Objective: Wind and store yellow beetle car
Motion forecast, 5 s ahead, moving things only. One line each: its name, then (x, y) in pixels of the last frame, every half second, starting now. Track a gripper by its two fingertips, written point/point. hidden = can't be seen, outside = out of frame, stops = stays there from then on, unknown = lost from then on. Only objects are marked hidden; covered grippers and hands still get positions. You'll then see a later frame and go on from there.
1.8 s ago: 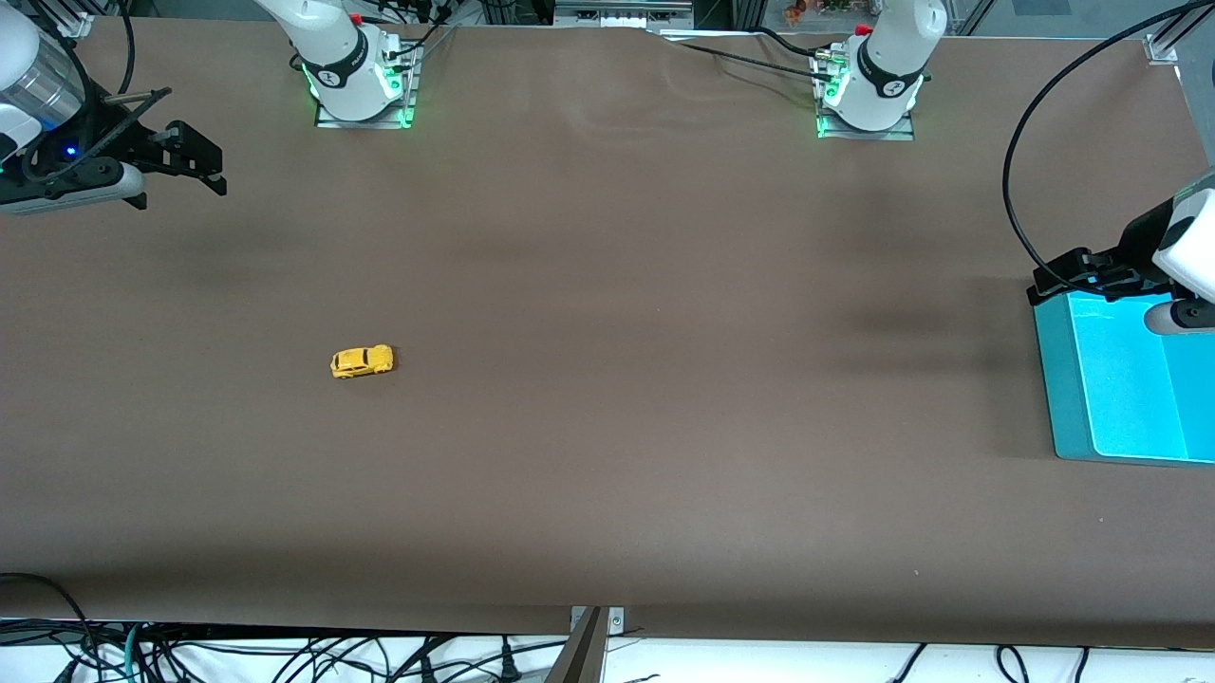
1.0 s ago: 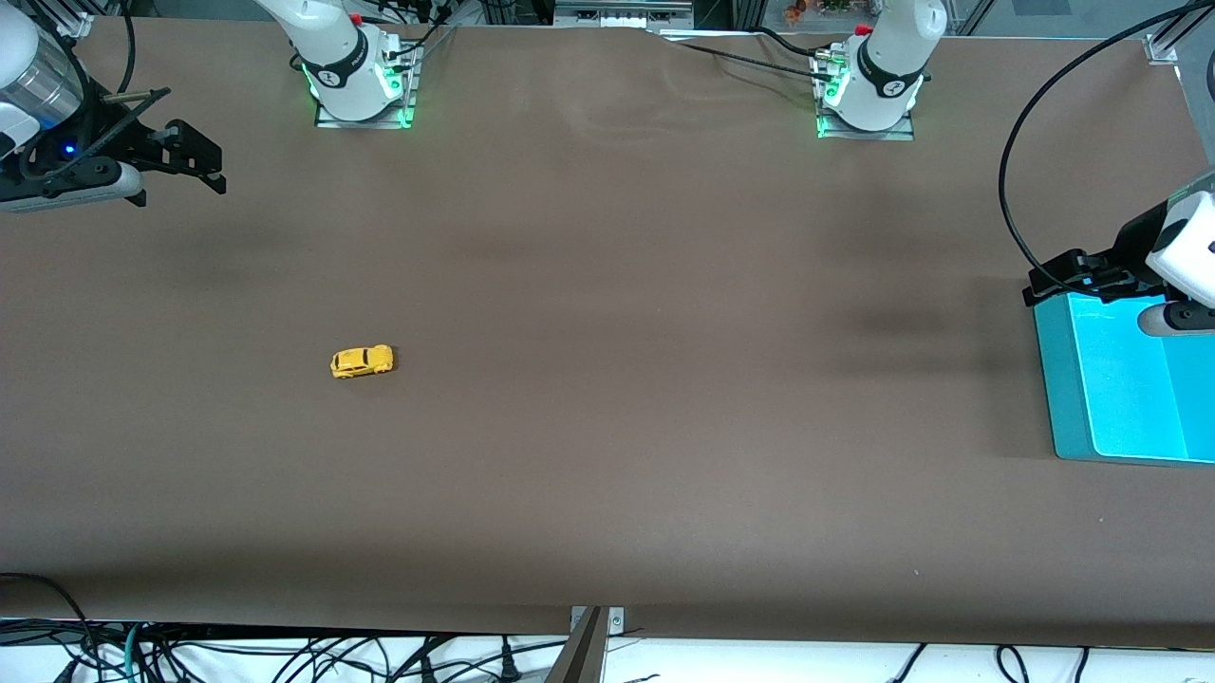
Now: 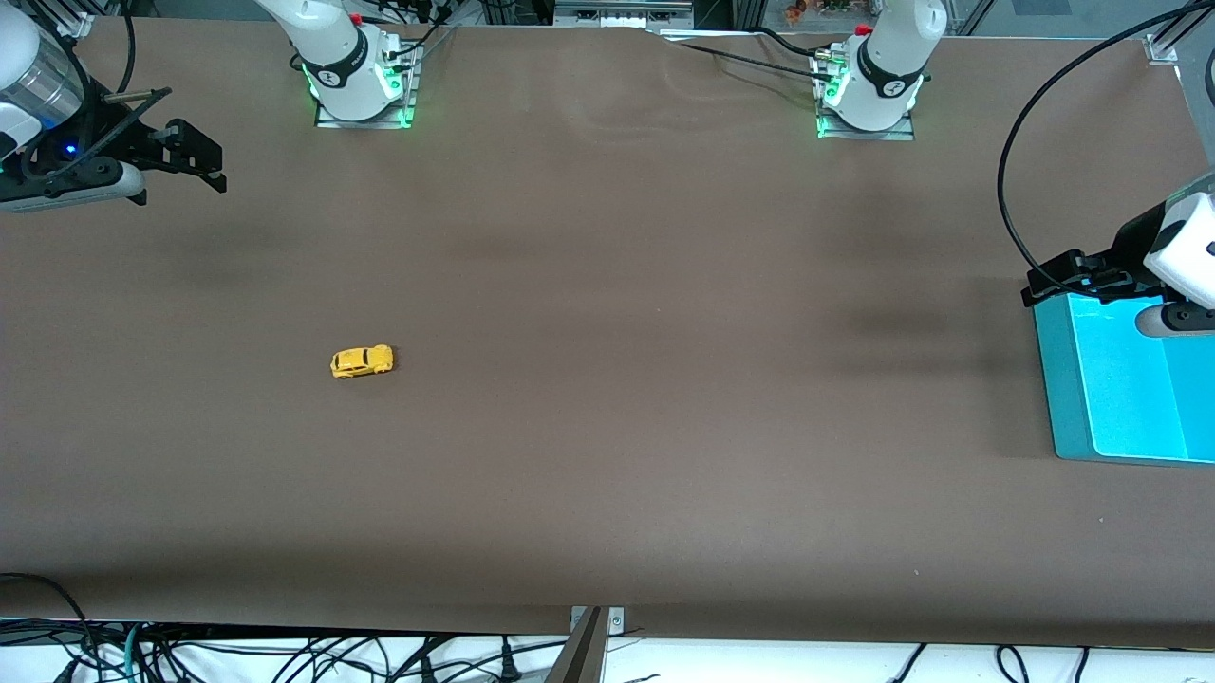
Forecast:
robot's right gripper: (146, 198)/(220, 186) (146, 198)/(220, 186) (146, 198)/(220, 186) (151, 199)/(224, 187) (191, 238)/(257, 226) (253, 305)/(304, 271) (297, 343)/(325, 294) (333, 379)/(345, 330) (347, 385)/(356, 341) (353, 377)/(358, 354) (357, 376)/(360, 353)

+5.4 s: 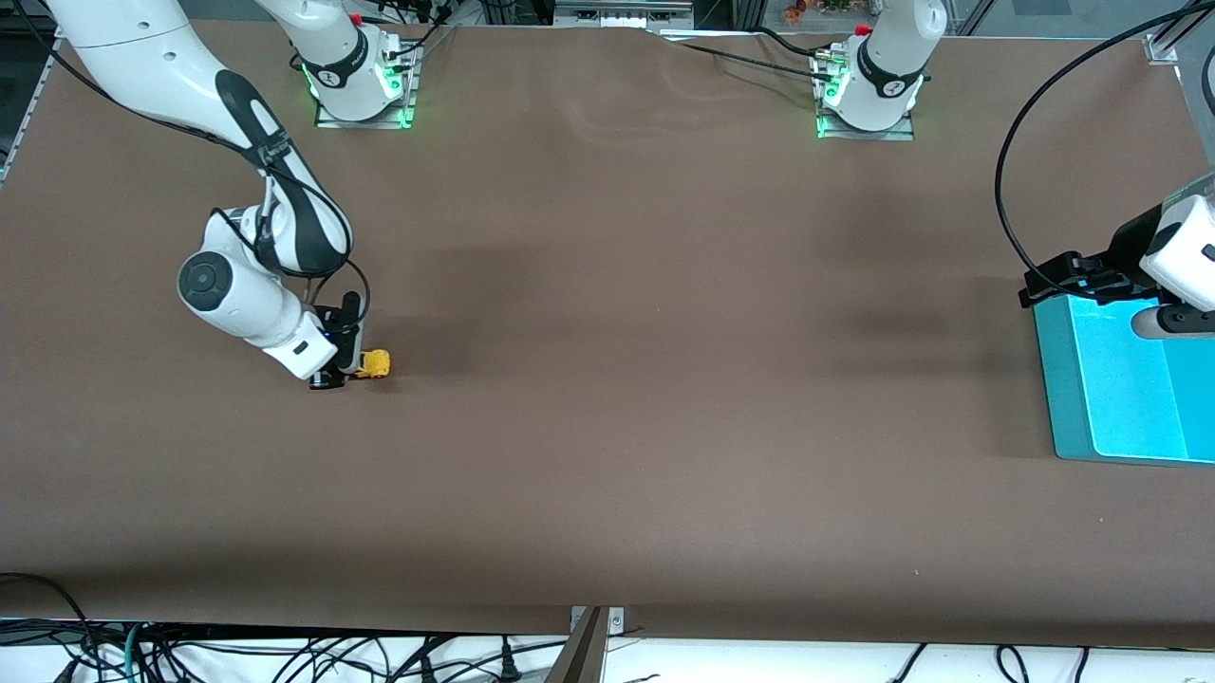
yellow beetle toy car: (359, 362) (314, 365) (272, 366) (245, 365) (275, 362) (327, 358) (538, 351) (770, 343) (945, 334) (1006, 330) (1006, 330)
robot's left gripper: (1027, 299)/(1097, 297) (1027, 299)/(1096, 297) (1027, 299)/(1096, 297) (1027, 299)/(1096, 297) (1028, 299)/(1097, 297) (1028, 299)/(1097, 297) (1028, 300)/(1097, 297) (1027, 303)/(1096, 300) (1017, 302)/(1084, 301) (1009, 291)/(1074, 310) (981, 277)/(1027, 320)
robot's right gripper: (350, 377)/(353, 354) (305, 380)/(309, 357) (264, 381)/(267, 358) (234, 378)/(238, 355) (231, 379)/(236, 348) (232, 387)/(238, 341) (231, 392)/(238, 345) (207, 379)/(222, 326) (171, 335)/(203, 278) (144, 285)/(202, 240) (123, 245)/(197, 223)

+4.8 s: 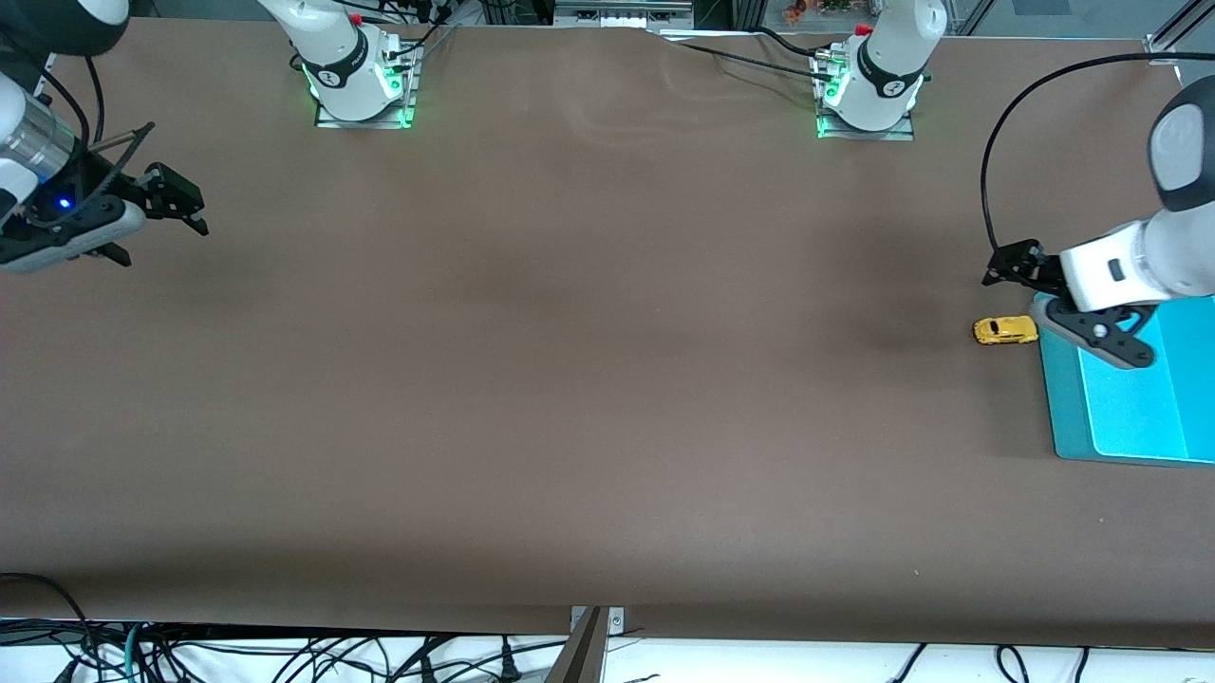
yellow beetle toy car: (1006, 330) (1006, 330) (1006, 330) (1006, 330) (1006, 330) (1006, 330) (1006, 328) (1007, 322) (1010, 322) (1047, 319) (1113, 329)
robot's left gripper: (991, 278)/(1047, 311) (979, 282)/(1008, 333) (1001, 285)/(1017, 337) (1017, 286)/(1028, 334) (1012, 294)/(1020, 340) (1002, 298)/(1010, 342) (997, 299)/(1004, 341) (997, 310)/(1000, 334) (999, 311)/(1003, 335) (1034, 307)/(1038, 335) (1106, 314)/(1111, 344)
robot's right gripper: (129, 257)/(201, 230) (126, 234)/(201, 219) (125, 233)/(201, 218) (125, 233)/(201, 219) (128, 233)/(204, 218) stops

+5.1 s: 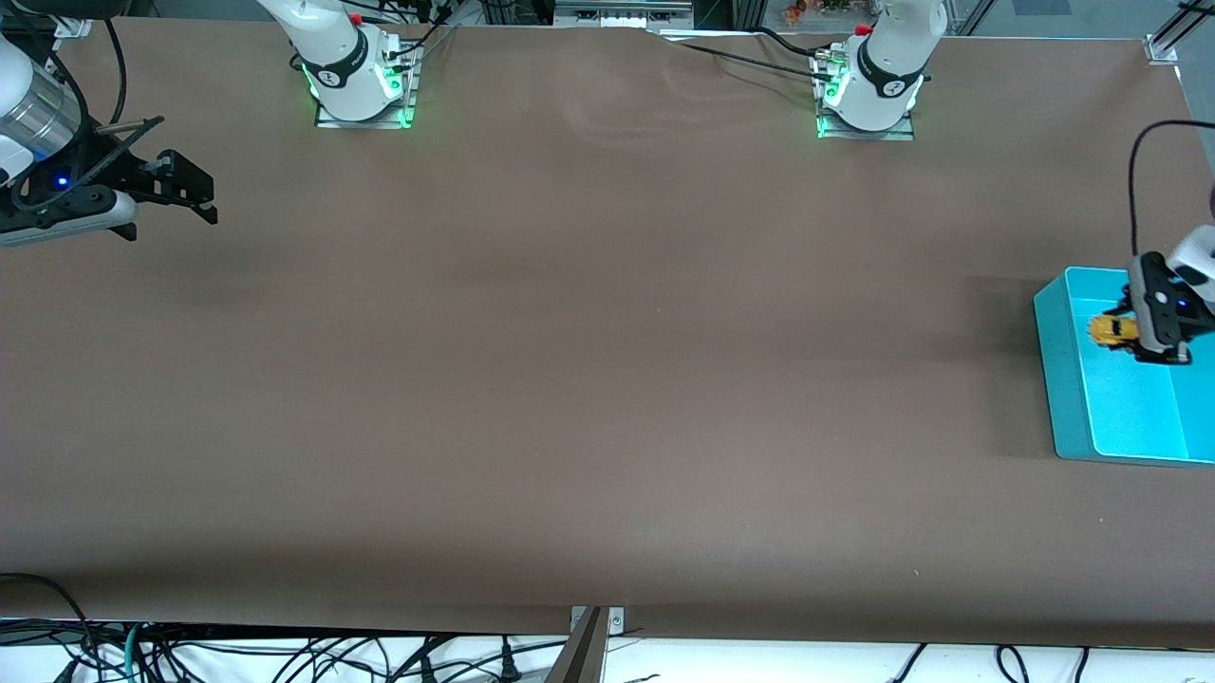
yellow beetle toy car: (1120, 330) (1121, 361) (1109, 366) (1108, 366) (1107, 366) hidden hidden hidden hidden (1107, 366) (1107, 366)
robot's left gripper: (1112, 318)/(1118, 348) (1113, 350)/(1116, 378) (1089, 353)/(1091, 380) (1088, 352)/(1090, 378) (1102, 345)/(1107, 392) (1132, 353)/(1152, 406) (1069, 351)/(1113, 402) (986, 348)/(1047, 380) (974, 325)/(1039, 335) (1007, 290)/(1076, 297) (1017, 270)/(1088, 276)
robot's right gripper: (136, 234)/(211, 218) (136, 234)/(211, 218) (137, 234)/(211, 218) (137, 234)/(211, 218) (137, 234)/(211, 218) (136, 233)/(211, 217) (134, 229)/(210, 213) (129, 229)/(206, 212) (117, 222)/(194, 207) (119, 210)/(194, 195) (122, 209)/(197, 194)

